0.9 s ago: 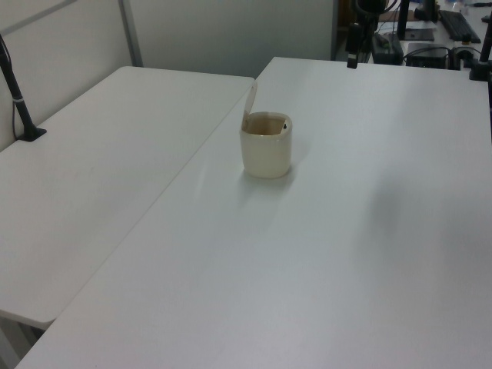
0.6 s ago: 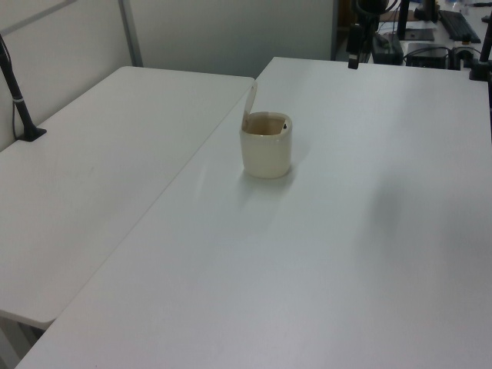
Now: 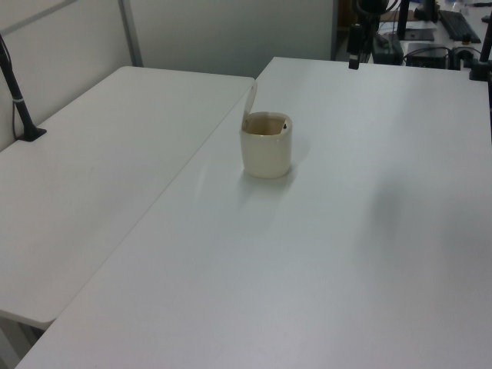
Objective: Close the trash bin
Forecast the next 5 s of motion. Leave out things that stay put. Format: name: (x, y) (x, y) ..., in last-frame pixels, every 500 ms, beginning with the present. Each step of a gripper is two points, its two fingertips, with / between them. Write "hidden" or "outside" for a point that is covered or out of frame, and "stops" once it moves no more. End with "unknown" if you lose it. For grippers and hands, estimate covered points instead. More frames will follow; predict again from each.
cream trash bin lid: (250, 105) (250, 105) (250, 105) (250, 105) (250, 105) (250, 105) (250, 105) (250, 105) (254, 108) (260, 115) (265, 121)
gripper: (365, 54)/(353, 69) (362, 57)/(349, 71) (341, 50)/(320, 57) (303, 51)/(279, 45) (263, 55)/(263, 55) (244, 80)/(244, 80) (242, 85)/(242, 85) (244, 89)/(244, 89) (253, 92)/(253, 92) (267, 103)/(267, 103) (275, 119)/(275, 119)

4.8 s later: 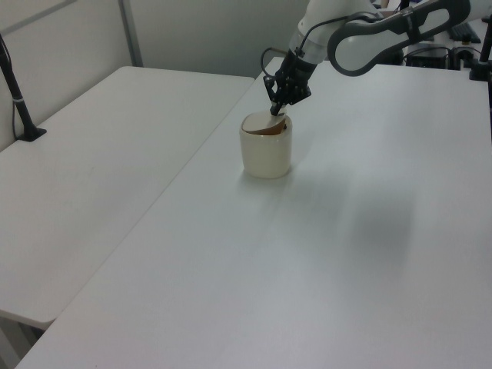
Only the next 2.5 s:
gripper: (273, 114)/(273, 113) (277, 123)/(277, 123) (280, 116)/(280, 116) (322, 73)/(318, 73) (365, 54)/(343, 60) (366, 45)/(351, 57)

